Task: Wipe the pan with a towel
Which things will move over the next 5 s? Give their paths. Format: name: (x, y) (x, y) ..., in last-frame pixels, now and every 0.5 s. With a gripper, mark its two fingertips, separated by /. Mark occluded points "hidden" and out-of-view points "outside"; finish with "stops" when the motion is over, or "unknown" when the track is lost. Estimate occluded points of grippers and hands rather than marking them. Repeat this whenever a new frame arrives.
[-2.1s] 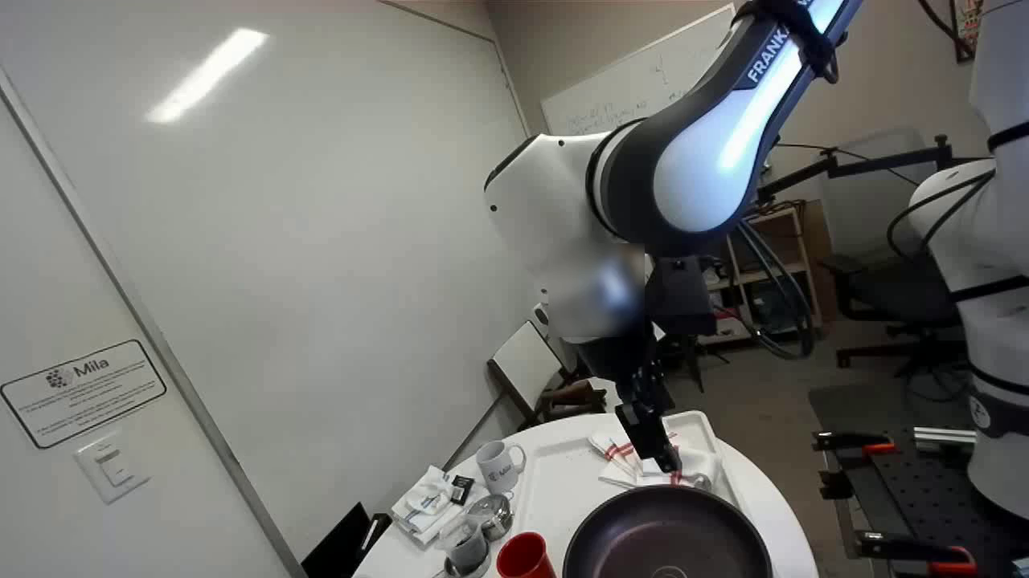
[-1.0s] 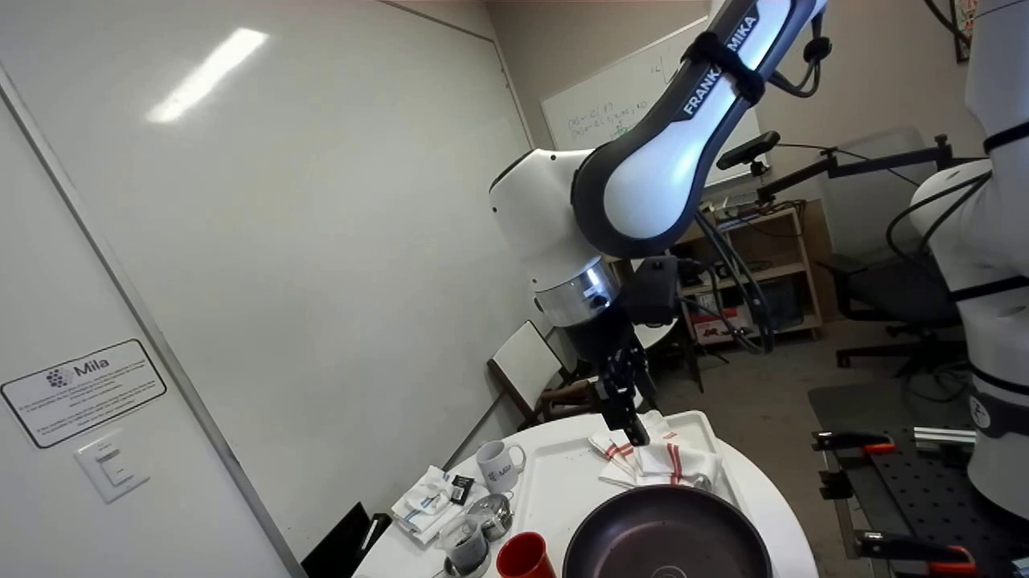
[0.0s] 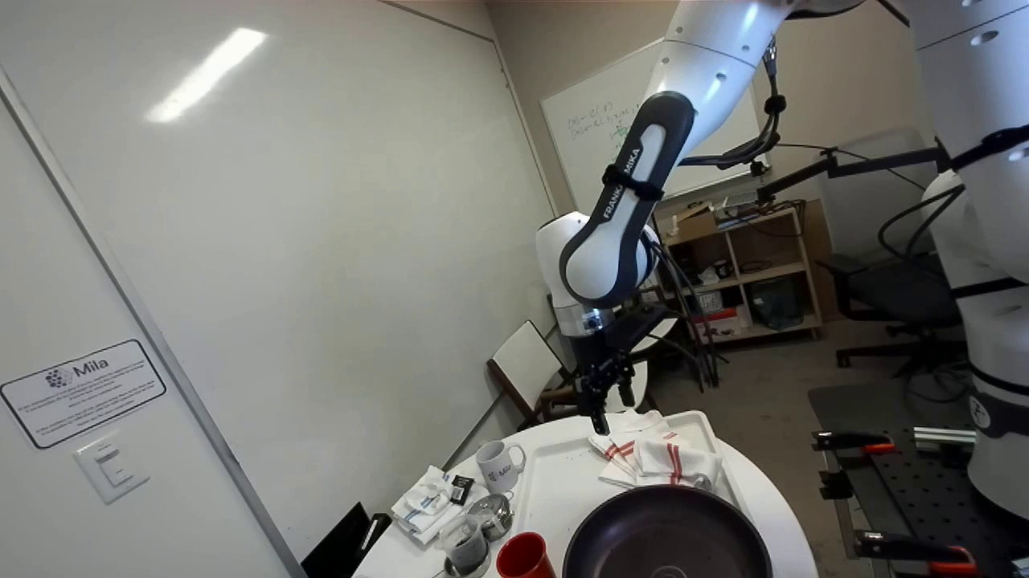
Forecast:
gripper: (627, 406)/(604, 433) (629, 414)/(600, 436) (628, 413)/(599, 434) (632, 396)/(600, 413) (642, 407)/(609, 424) (652, 429)/(620, 448) (663, 437)/(632, 455) (667, 440)/(636, 459) (669, 439)/(638, 458) (675, 441)/(644, 460) (674, 447)/(657, 459)

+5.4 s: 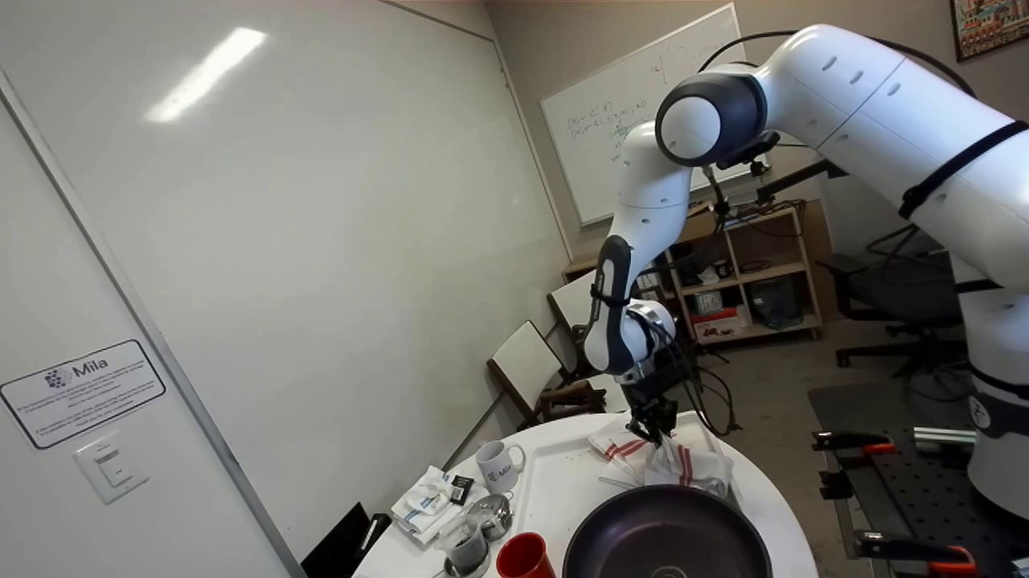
white towel with red stripes: (687, 469) (677, 458) (651, 435) (631, 444) (631, 479) (646, 521) (646, 526) (648, 534) (642, 553) (640, 569) (638, 571)
gripper: (670, 451)/(666, 454) (659, 439)/(656, 441) (632, 412)/(628, 414) (605, 413)/(602, 416) (600, 449)/(597, 453) (614, 491)/(612, 495) (614, 497)/(612, 502) (618, 503)/(615, 508) (612, 528)/(610, 533) (608, 552)/(606, 556) (610, 571)/(608, 576)

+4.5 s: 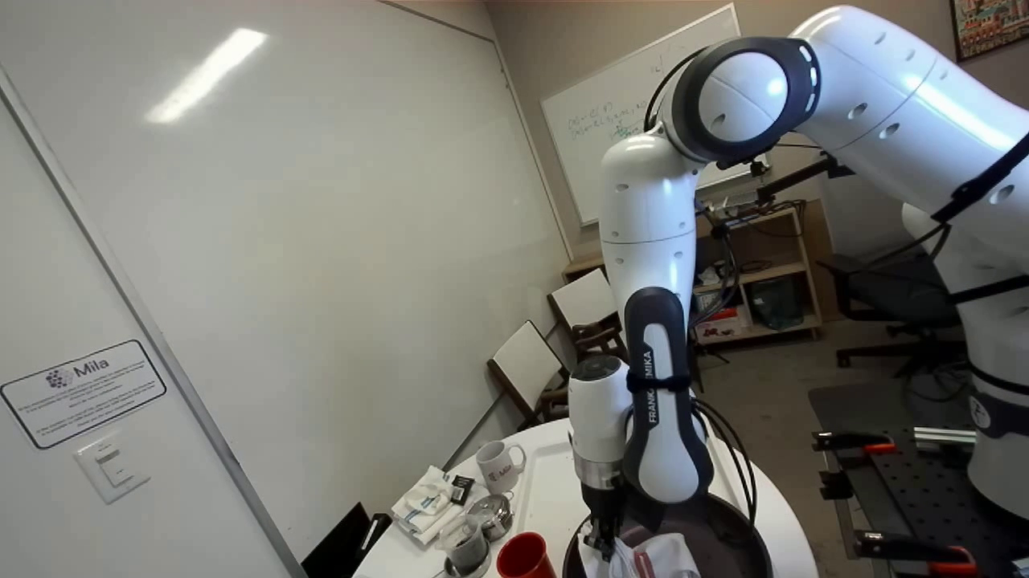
white towel with red stripes: (640, 570) (638, 571) (638, 572) (638, 572) (637, 574) hidden hidden hidden (672, 560) (696, 554) (725, 564)
gripper: (609, 554)/(607, 558) (610, 571)/(608, 576) (610, 571)/(608, 576) (610, 571)/(607, 575) outside outside outside outside (649, 548)/(647, 553) (675, 539)/(673, 544) (710, 560)/(709, 566)

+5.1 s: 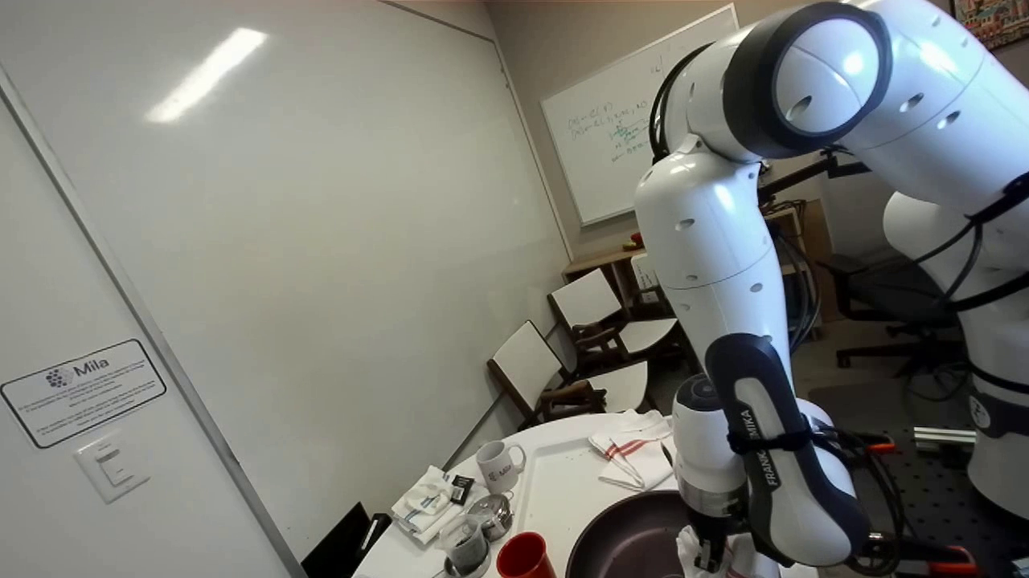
white towel with red stripes: (728, 565) (719, 573) hidden (696, 568) (696, 547) (684, 556) hidden hidden (650, 570) (654, 548) (629, 521)
gripper: (712, 564)/(711, 569) outside outside outside (672, 529)/(671, 535) (665, 532)/(664, 537) outside outside (633, 571)/(631, 576) (635, 535)/(633, 540) (602, 495)/(599, 499)

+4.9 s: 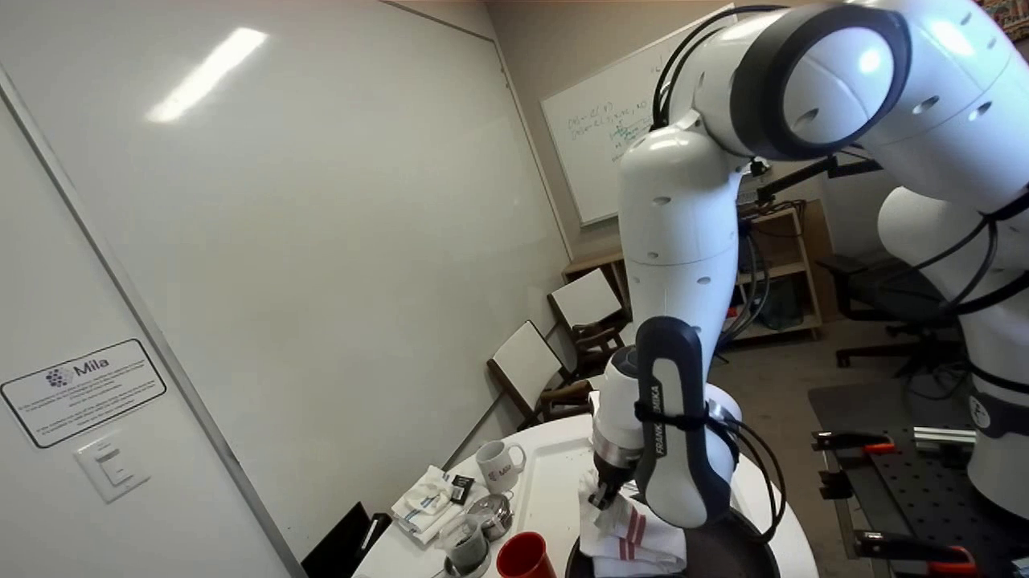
white towel with red stripes: (630, 530) (623, 462) (656, 422) (667, 404) (669, 406) (673, 405) (656, 382) (628, 390) (606, 412) (585, 430) (575, 450)
gripper: (606, 503)/(603, 508) (604, 432)/(600, 435) (643, 390)/(639, 391) (658, 374)/(653, 375) (658, 376)/(653, 377) (663, 376)/(658, 377) (646, 358)/(642, 359) (612, 366)/(608, 367) (592, 389)/(588, 391) (569, 408)/(565, 410) (558, 427)/(555, 430)

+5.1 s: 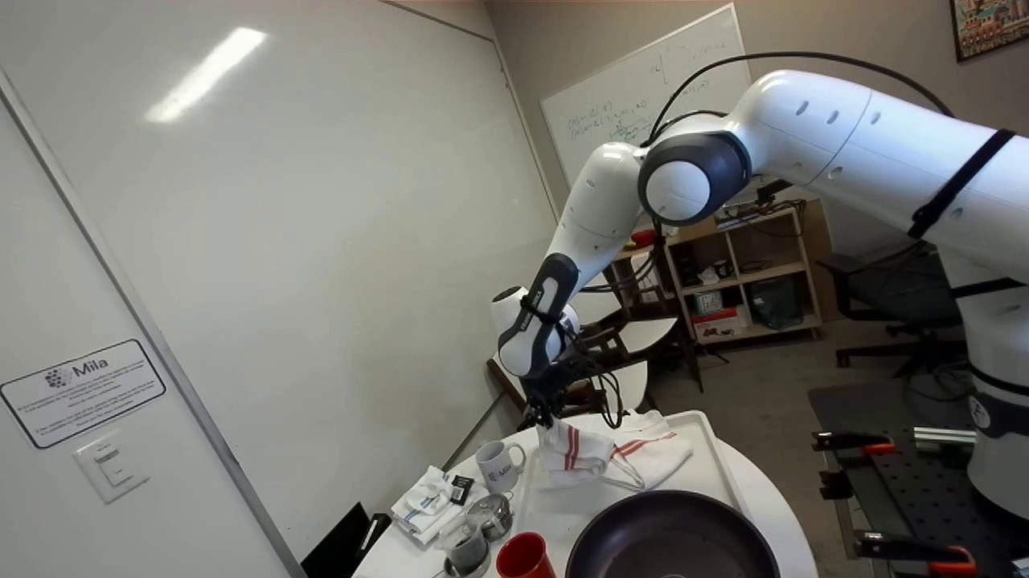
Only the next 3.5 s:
white towel with red stripes: (574, 453) (574, 469) stops
gripper: (558, 430)/(555, 432) (558, 446)/(556, 448) (557, 447)/(551, 453) (563, 436)/(543, 455) (563, 427)/(539, 450) (563, 415)/(538, 438) (569, 398)/(547, 423) (595, 394)/(579, 422)

